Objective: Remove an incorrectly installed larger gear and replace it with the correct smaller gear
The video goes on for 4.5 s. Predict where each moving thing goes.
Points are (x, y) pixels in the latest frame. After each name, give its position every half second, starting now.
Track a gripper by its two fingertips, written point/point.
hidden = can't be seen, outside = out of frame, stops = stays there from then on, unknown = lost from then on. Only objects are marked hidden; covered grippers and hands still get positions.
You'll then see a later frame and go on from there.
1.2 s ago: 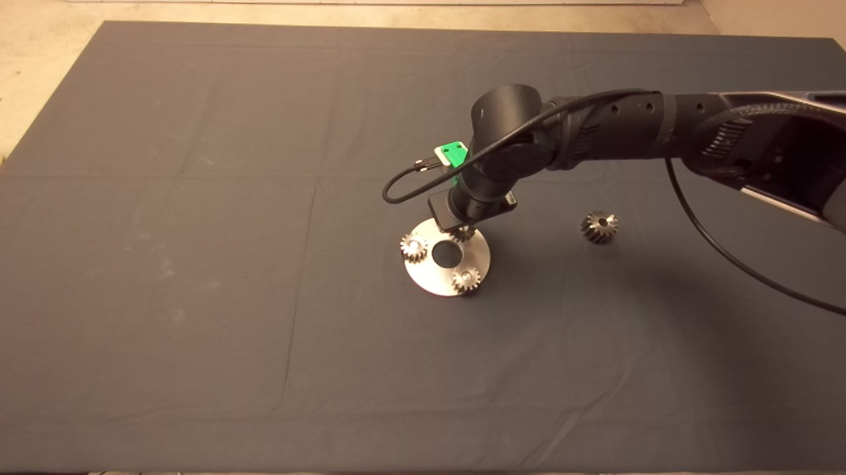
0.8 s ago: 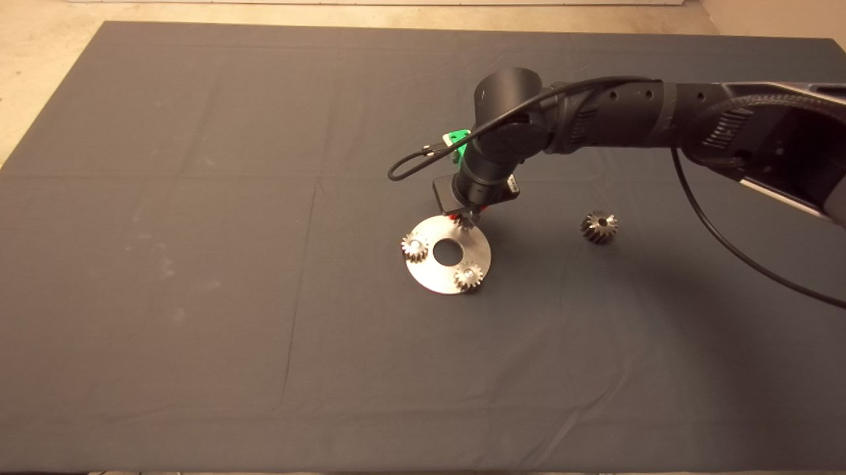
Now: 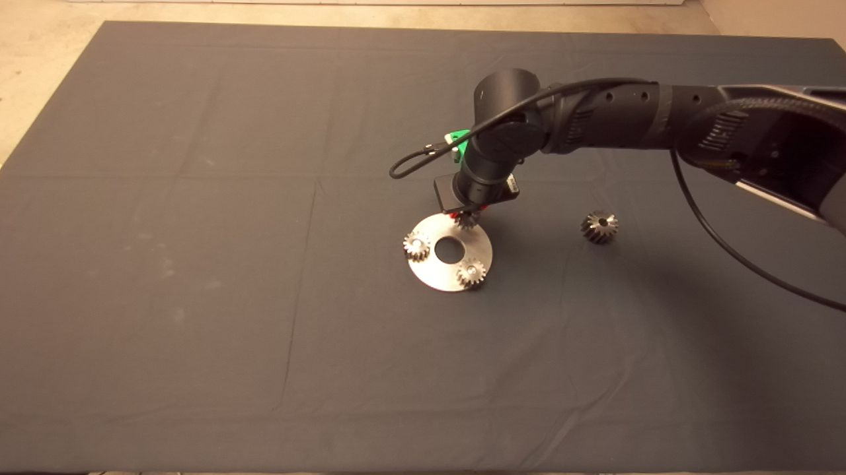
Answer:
round metal carrier plate: (449, 251) (449, 251) (450, 254) (451, 261) (451, 270) stops
small silver gear: (464, 220) (464, 220) (465, 222) (467, 229) (469, 238) stops
small silver gear: (416, 247) (416, 247) (417, 249) (417, 256) (417, 264) stops
small silver gear: (471, 274) (471, 274) (471, 277) (471, 286) (472, 296) (472, 300) (472, 300) (473, 298) stops
robot's right gripper: (459, 215)/(477, 211) (459, 217)/(476, 213) (458, 221)/(478, 217) (457, 242)/(480, 236) (456, 248)/(482, 241) (456, 249)/(483, 242) (455, 250)/(484, 243) (482, 248)/(512, 246) (488, 244)/(520, 243) (484, 205)/(527, 200)

